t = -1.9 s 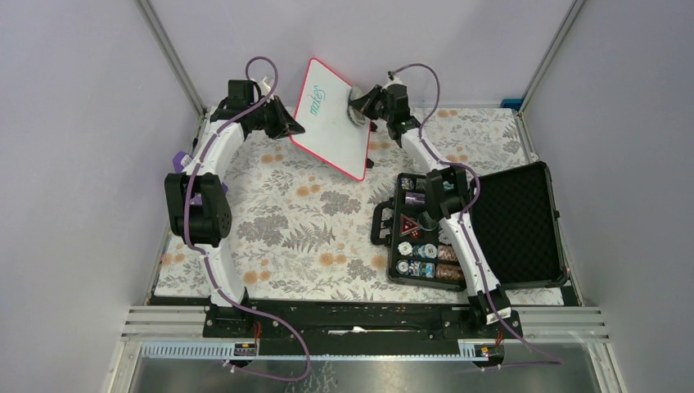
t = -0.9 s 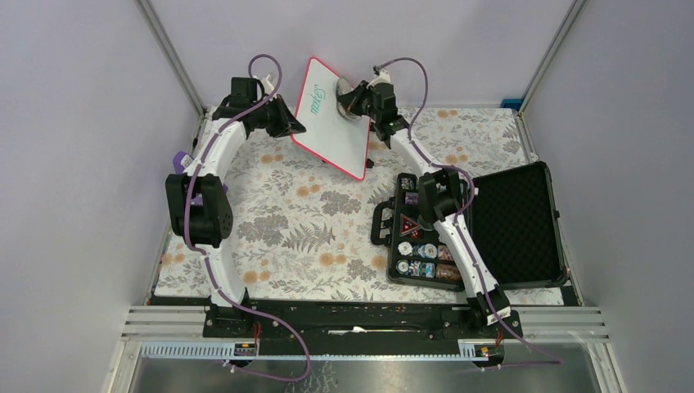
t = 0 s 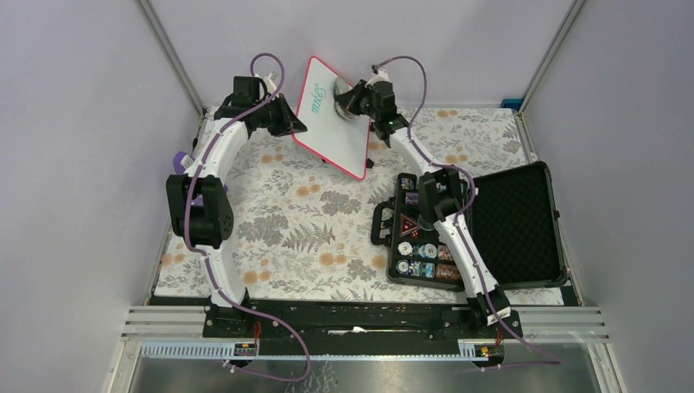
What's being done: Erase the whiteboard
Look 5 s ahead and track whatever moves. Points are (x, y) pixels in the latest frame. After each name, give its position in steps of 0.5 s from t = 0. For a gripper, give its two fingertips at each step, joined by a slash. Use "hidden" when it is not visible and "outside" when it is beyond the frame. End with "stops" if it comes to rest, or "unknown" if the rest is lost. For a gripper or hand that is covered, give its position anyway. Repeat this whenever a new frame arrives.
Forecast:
red-framed whiteboard: (334, 118) (334, 117) (335, 118) (335, 118) (335, 118) (335, 119) (336, 123) (339, 135) stops
grey eraser cloth: (343, 100) (335, 111) (380, 126) (383, 142) (385, 147) (384, 147) (386, 154) (388, 169) (390, 170) (389, 162) (387, 129)
robot's left gripper: (305, 130)/(306, 130) (305, 130)/(306, 129) (310, 144)/(318, 140) (297, 141)/(314, 134) (294, 140)/(312, 131) (290, 138)/(309, 129) (285, 135)/(303, 125) (277, 133)/(295, 122) (276, 132)/(293, 120) (277, 134)/(293, 122) (276, 126)/(293, 114)
robot's right gripper: (336, 99)/(336, 99) (328, 107)/(328, 107) (394, 119)/(394, 119) (389, 136)/(407, 137) (374, 140)/(378, 142) (369, 156)/(373, 159) (365, 166)/(369, 169) (359, 167)/(376, 171) (381, 148)/(401, 156) (387, 155)/(390, 157) (384, 125)/(384, 125)

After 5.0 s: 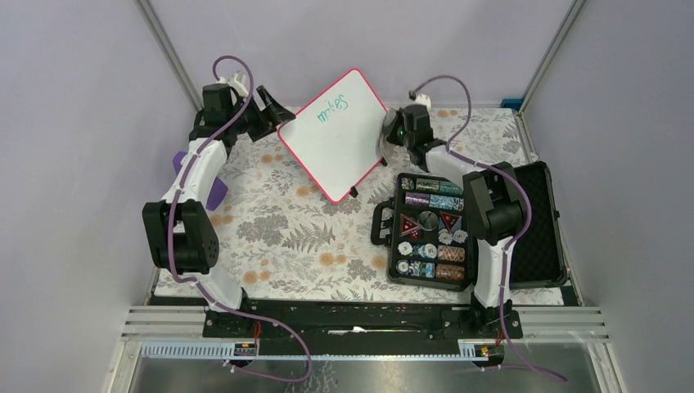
grey eraser cloth: (388, 131) (370, 91) (365, 97) (353, 103) (320, 110) (328, 106) (347, 93) (318, 103) (320, 92) (341, 82) (329, 93)
robot's left gripper: (276, 128)/(293, 116) (290, 125)/(303, 118) (298, 122)/(302, 120) (300, 123)/(303, 122) (298, 127)/(301, 127) stops
robot's right gripper: (386, 130)/(386, 130) (363, 88)/(363, 88) (360, 102)/(360, 102) (350, 101)/(350, 101) (315, 117)/(315, 117) (326, 107)/(326, 107) (348, 94)/(348, 94) (320, 108)/(320, 108) (314, 98)/(314, 98) (339, 85)/(339, 85) (328, 100)/(328, 100)

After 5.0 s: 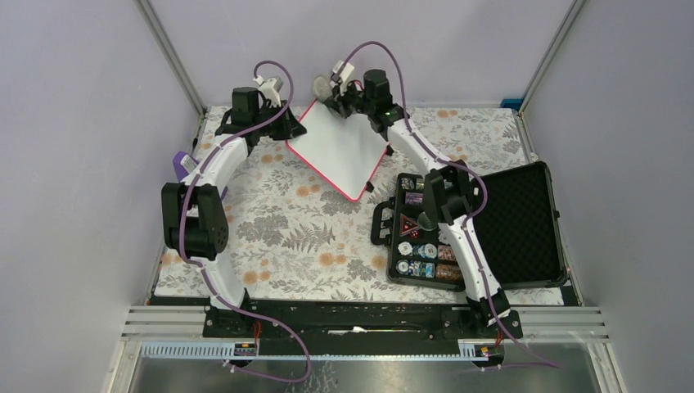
grey eraser cloth: (327, 94) (309, 94) (341, 85) (360, 105) (348, 144) (388, 150) (437, 143) (439, 126) (444, 147) stops
robot's left gripper: (301, 130)/(305, 129) (299, 128)/(302, 128) (302, 128)/(306, 127) (305, 124)/(308, 124) (303, 131)/(306, 131) (304, 129)/(307, 129) (288, 138)/(314, 136) (248, 104)/(281, 100) (257, 112)/(290, 109) (264, 112)/(297, 111) (278, 96)/(310, 104)
robot's right gripper: (324, 103)/(324, 103) (306, 101)/(306, 101) (331, 84)/(331, 84) (373, 105)/(373, 105) (329, 162)/(329, 162) (372, 163)/(373, 163) (438, 142)/(438, 142) (444, 111)/(444, 111) (441, 148)/(460, 145) (417, 148)/(450, 145) (490, 178)/(526, 171)

